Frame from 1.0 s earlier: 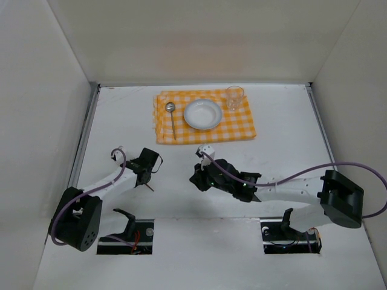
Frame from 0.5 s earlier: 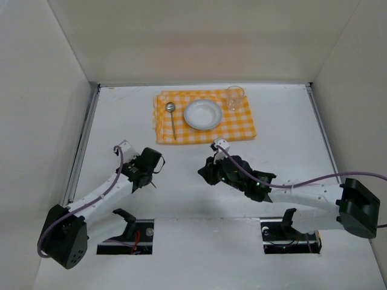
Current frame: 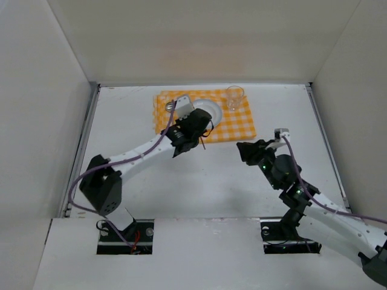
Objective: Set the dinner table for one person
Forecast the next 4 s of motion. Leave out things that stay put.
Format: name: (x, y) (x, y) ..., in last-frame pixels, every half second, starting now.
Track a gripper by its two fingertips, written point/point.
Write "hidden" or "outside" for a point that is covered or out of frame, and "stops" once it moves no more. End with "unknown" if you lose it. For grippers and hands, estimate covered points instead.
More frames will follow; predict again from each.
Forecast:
copper fork: (198, 129) (229, 119) (229, 112) (227, 111) (226, 113) stops
robot's left gripper: (198, 126)/(198, 126) (230, 116)/(230, 116) (229, 111)/(229, 111) (227, 110)/(227, 110) (229, 114)/(229, 113) (227, 115)/(233, 113) (222, 107)/(234, 105) (158, 141)/(179, 135) (137, 178)/(154, 167)
robot's right gripper: (237, 143)/(242, 143) (243, 142)/(248, 143) (242, 143)/(247, 143) (240, 144)/(245, 145) (240, 144)/(244, 145) (240, 144)/(244, 145) (246, 145)/(249, 145) (229, 155)/(233, 155) (218, 159)/(227, 159)

